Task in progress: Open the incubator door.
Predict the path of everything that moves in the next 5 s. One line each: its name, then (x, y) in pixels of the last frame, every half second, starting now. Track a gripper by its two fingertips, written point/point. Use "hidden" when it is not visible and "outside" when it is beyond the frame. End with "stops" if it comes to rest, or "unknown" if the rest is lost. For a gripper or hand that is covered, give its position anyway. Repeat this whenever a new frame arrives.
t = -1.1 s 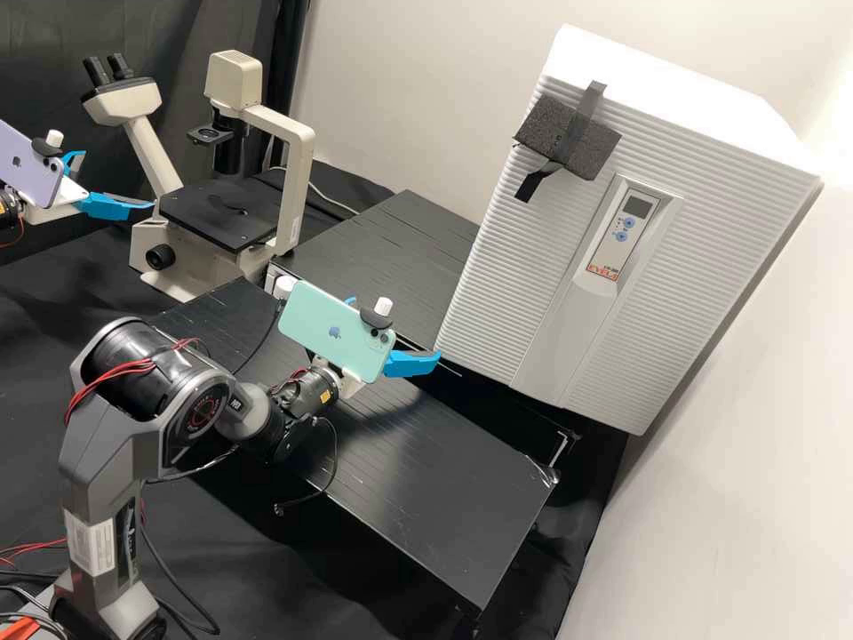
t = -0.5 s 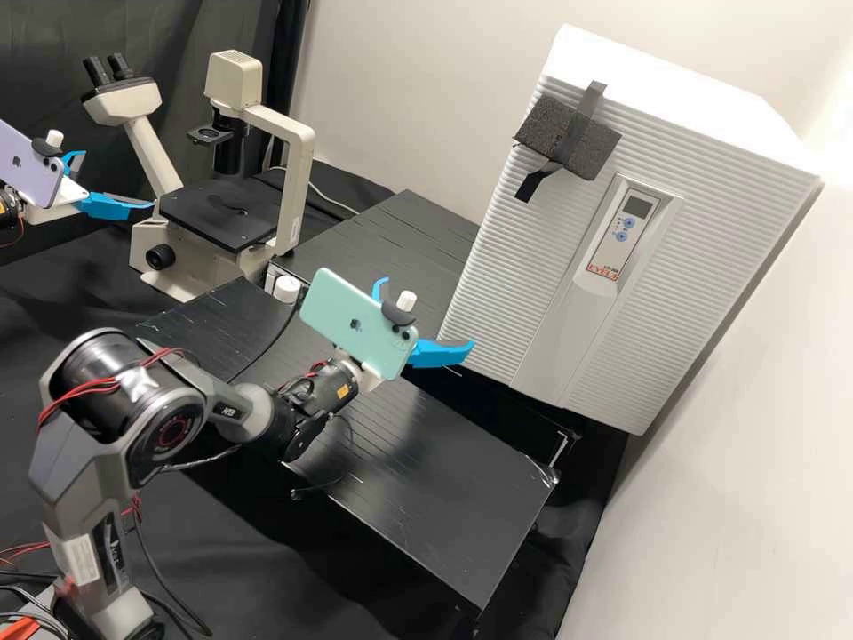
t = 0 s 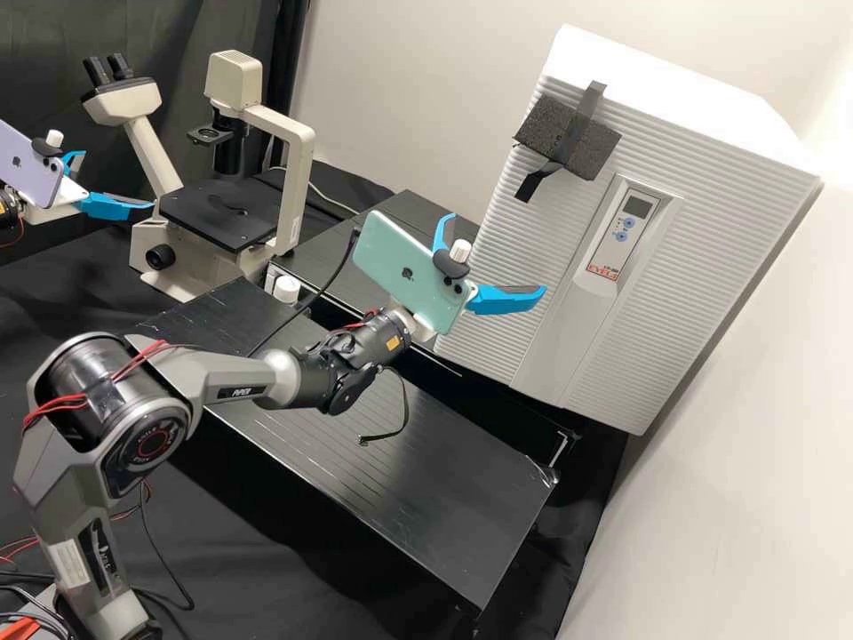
white ribbed incubator door: (616, 252) (616, 252) (616, 252) (616, 252) (616, 252) (616, 252) (616, 252) (616, 252) (617, 254) (622, 265) (628, 278)
robot's right gripper: (533, 294)/(447, 224) (550, 274)/(463, 203) (538, 266)/(490, 225) (541, 267)/(493, 226) (534, 262)/(486, 222) (528, 263)/(480, 222) (528, 263)/(481, 222) (529, 266)/(482, 224) (531, 269)/(482, 231) (524, 289)/(474, 245) (531, 352)/(457, 252)

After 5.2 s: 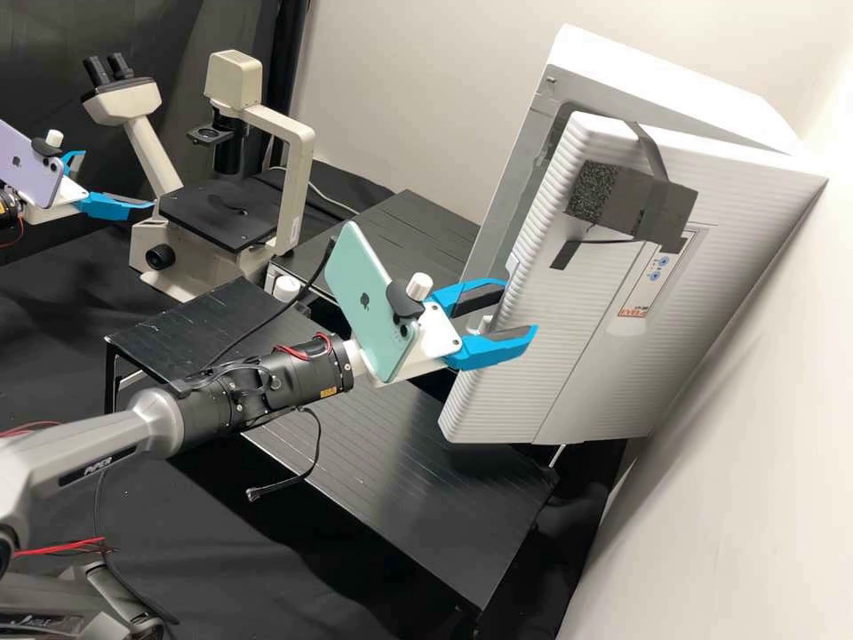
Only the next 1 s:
white ribbed incubator door: (630, 283) (637, 297) (644, 312)
robot's right gripper: (534, 366)/(466, 260) (527, 410)/(493, 280) (472, 281)/(395, 188)

